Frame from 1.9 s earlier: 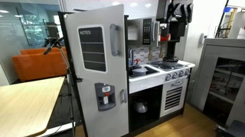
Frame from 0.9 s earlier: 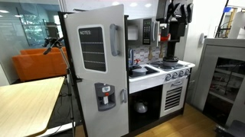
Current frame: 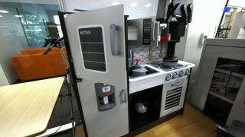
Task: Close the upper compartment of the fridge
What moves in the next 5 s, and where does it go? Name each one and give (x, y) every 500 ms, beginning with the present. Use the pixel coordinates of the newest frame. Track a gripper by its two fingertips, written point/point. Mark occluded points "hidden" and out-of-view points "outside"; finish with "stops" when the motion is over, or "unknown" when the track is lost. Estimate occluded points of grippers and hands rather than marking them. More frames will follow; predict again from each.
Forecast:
gripper: (180, 36)/(165, 37) (180, 36)/(165, 37) (180, 36)/(165, 37) (180, 36)/(165, 37) (180, 36)/(165, 37) (180, 36)/(165, 37) (182, 36)/(167, 36) (178, 39)/(165, 42) (178, 32)/(172, 30) (153, 35)/(142, 35) (119, 38)/(95, 40)

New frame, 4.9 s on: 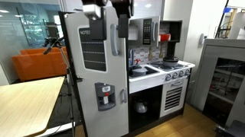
gripper: (123, 38)/(101, 40) (102, 34)/(77, 38) (108, 36)/(96, 45) (112, 34)/(105, 44) (117, 32)/(112, 42) (120, 33)/(114, 42) (116, 36)/(111, 45) (114, 36)/(108, 45) (114, 36)/(108, 45) (116, 36)/(110, 45) (141, 39)/(137, 46)

